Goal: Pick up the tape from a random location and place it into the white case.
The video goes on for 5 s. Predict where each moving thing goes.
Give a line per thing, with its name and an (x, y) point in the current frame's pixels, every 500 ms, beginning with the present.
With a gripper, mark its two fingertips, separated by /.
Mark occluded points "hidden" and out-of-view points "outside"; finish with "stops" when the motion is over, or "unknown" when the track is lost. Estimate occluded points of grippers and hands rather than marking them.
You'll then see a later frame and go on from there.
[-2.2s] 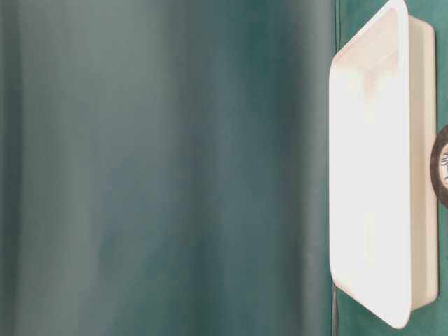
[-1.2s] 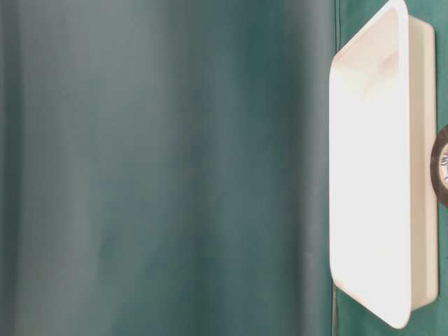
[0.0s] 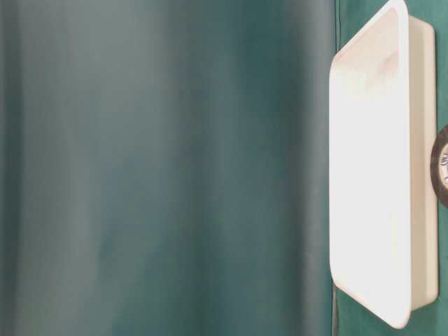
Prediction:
left gripper: outside outside (91, 169)/(34, 230) (111, 83)/(57, 114) (143, 81)/(113, 118) (230, 81)/(257, 138) (290, 84)/(353, 161) (293, 81)/(359, 160) (324, 86)/(377, 171) (447, 105)/(447, 213) outside

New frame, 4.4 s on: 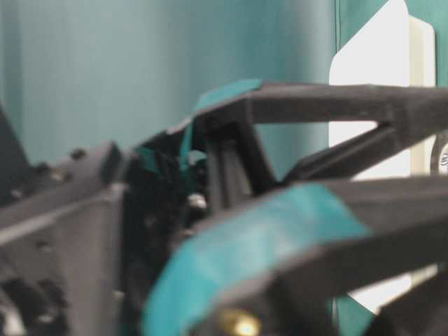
white tape roll: hidden hidden hidden hidden hidden hidden hidden (162, 287) (123, 297) (127, 297) (144, 265)
left gripper: (447, 105)/(447, 213) outside outside outside outside outside outside (151, 196)/(163, 256) (106, 206)/(120, 265) (110, 206)/(124, 266) (129, 194)/(140, 241)

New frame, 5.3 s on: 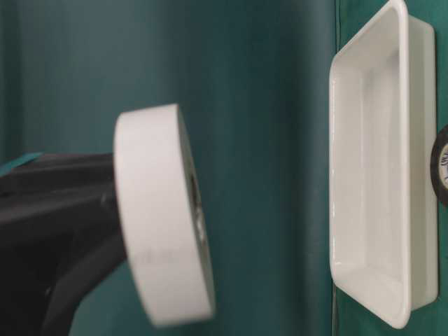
white tape roll: (165, 216) (182, 174) (192, 197) (195, 211) (198, 225) (199, 166) (202, 164) (210, 166) (231, 170) (321, 175) (362, 179)
left gripper: (153, 174)/(160, 200) (176, 171)/(181, 176) (191, 197)/(193, 199) (194, 212)/(196, 213) (197, 226)/(199, 227) (198, 168)/(201, 170) (199, 166)/(202, 167) (208, 169)/(212, 170) (229, 172)/(234, 173) (316, 176)/(323, 177) (356, 180)/(364, 180)

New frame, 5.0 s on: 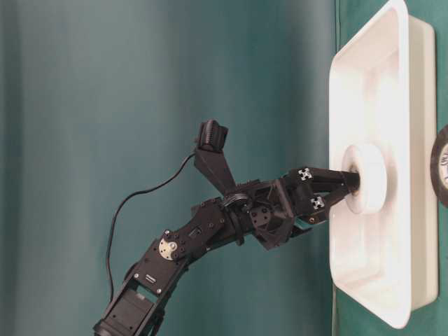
white tape roll: (364, 179) (378, 178) (383, 177) stops
left gripper: (358, 180)/(366, 181) (366, 174)/(373, 175) (358, 173)/(364, 174) (307, 171)/(311, 172) (300, 160)/(307, 160) (295, 160)/(304, 162) (229, 200)/(238, 209) (192, 223)/(201, 234) outside outside outside

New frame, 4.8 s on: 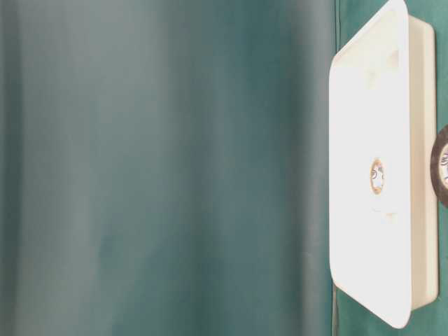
right gripper: outside outside outside outside outside (185, 154)/(199, 132) (192, 333)/(198, 327) outside outside outside outside

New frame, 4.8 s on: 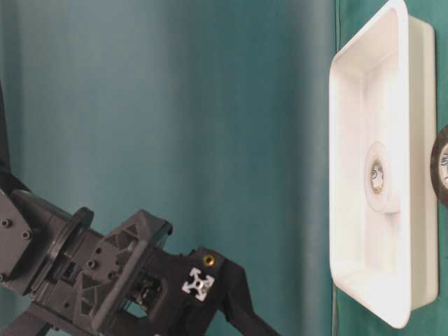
red tape roll: hidden hidden hidden hidden hidden hidden hidden hidden (270, 329) (245, 326) (246, 326)
right gripper: outside outside outside outside outside outside outside outside (273, 335)/(270, 335) (250, 335)/(247, 335) (250, 335)/(247, 335)

